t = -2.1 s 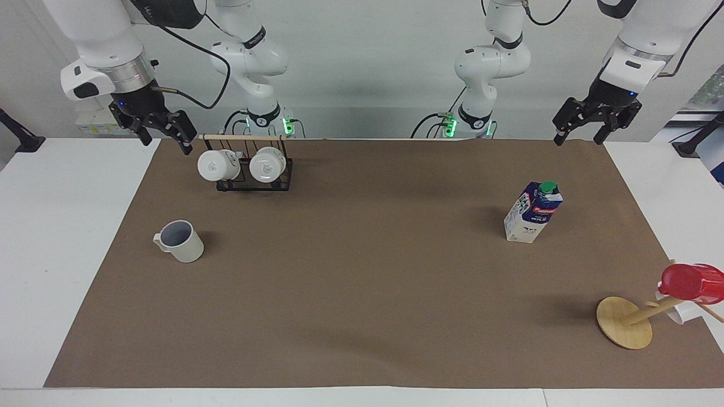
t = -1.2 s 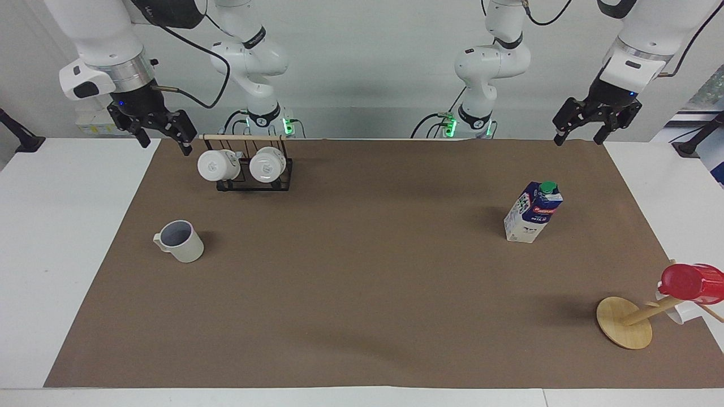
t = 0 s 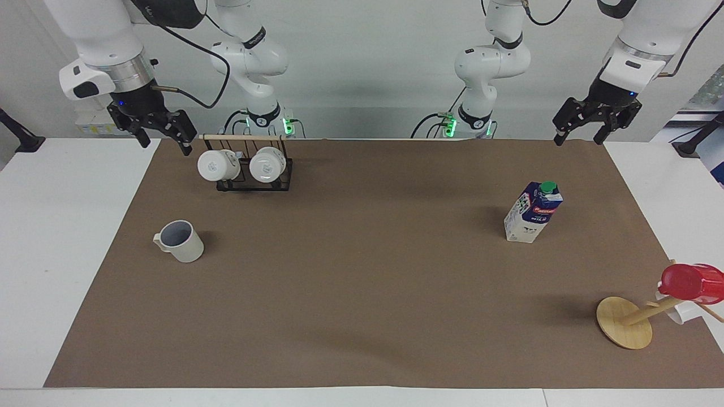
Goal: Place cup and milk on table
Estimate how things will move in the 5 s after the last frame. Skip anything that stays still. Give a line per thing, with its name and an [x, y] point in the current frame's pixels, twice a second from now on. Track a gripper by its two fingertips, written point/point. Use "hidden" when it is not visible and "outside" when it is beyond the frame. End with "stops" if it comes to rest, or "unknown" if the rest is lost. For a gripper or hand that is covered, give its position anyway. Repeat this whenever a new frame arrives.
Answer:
white mug with grey interior: [180, 241] [180, 241] [180, 241] [180, 241] [180, 241] [180, 241] [180, 241] [180, 241] [183, 242] [202, 246] [267, 237]
robot's left gripper: [560, 143]/[597, 142] [560, 143]/[597, 142] [560, 143]/[597, 142] [560, 143]/[597, 142] [554, 141]/[590, 140] [553, 140]/[590, 139] [550, 135]/[586, 134] [536, 151]/[570, 151] [532, 168]/[567, 172] [529, 178]/[563, 183] [527, 188]/[561, 193]
robot's right gripper: [148, 145]/[187, 153] [147, 145]/[186, 153] [147, 145]/[186, 152] [144, 146]/[184, 153] [147, 171]/[187, 177] [171, 215]/[206, 219] [170, 232]/[203, 235] [183, 239]/[208, 241] [197, 241]/[198, 241] [213, 243]/[215, 243] [284, 235]/[285, 235]

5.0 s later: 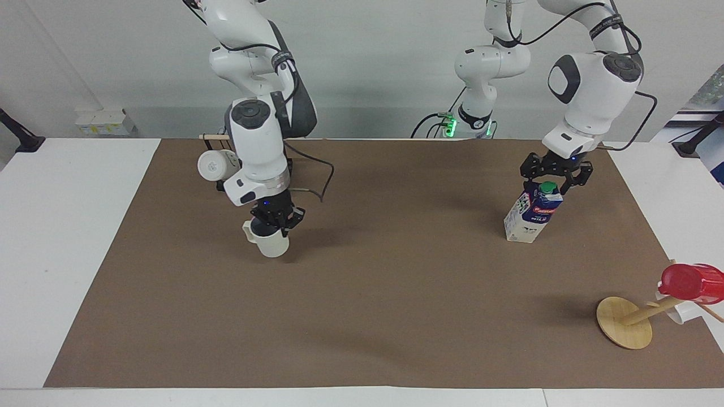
white mug with grey interior: [267, 237] [325, 228] [353, 231] [361, 227] stops
blue and white milk carton: [533, 213] [533, 213] [533, 213] [533, 213] [536, 210] [515, 203] [468, 196] [434, 198] [420, 208] [416, 211] [414, 210]
robot's left gripper: [527, 188]/[561, 193] [528, 195]/[555, 199] [533, 197]/[549, 200] [535, 198]/[549, 200] [539, 194]/[553, 194] [516, 184]/[530, 184] [466, 176]/[480, 176] [429, 175]/[442, 175] [417, 198]/[431, 197] [408, 196]/[436, 193] [440, 168]/[474, 167]
robot's right gripper: [284, 235]/[285, 235] [339, 227]/[341, 227] [370, 231]/[372, 231] [377, 229]/[378, 229] [369, 231]/[379, 233] [356, 223]/[387, 233] [292, 203]/[327, 214] [215, 172]/[253, 179] [181, 155]/[222, 160] [184, 154]/[225, 157] [186, 152]/[228, 155]

